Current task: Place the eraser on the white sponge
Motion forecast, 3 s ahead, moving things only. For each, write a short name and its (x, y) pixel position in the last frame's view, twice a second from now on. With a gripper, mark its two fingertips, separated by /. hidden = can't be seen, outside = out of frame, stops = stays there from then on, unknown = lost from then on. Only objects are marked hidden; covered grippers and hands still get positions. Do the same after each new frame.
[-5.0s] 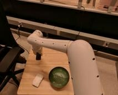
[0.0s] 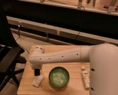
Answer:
black eraser: (37, 72) (37, 72) (33, 76) (31, 81) (33, 83) (36, 81) (38, 80)
robot's right gripper: (37, 69)/(36, 69) (37, 70)/(36, 70) (33, 74)/(32, 74) (31, 78)/(30, 78) (36, 81)/(29, 80) (42, 80)/(28, 77) (43, 79)/(29, 76)

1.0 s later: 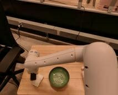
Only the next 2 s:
black eraser: (33, 76) (31, 81) (33, 83) (36, 81) (38, 80)
robot's right gripper: (33, 74)/(32, 74) (31, 78)/(30, 78) (36, 81)/(29, 80) (42, 80)/(28, 77) (43, 79)/(29, 76)

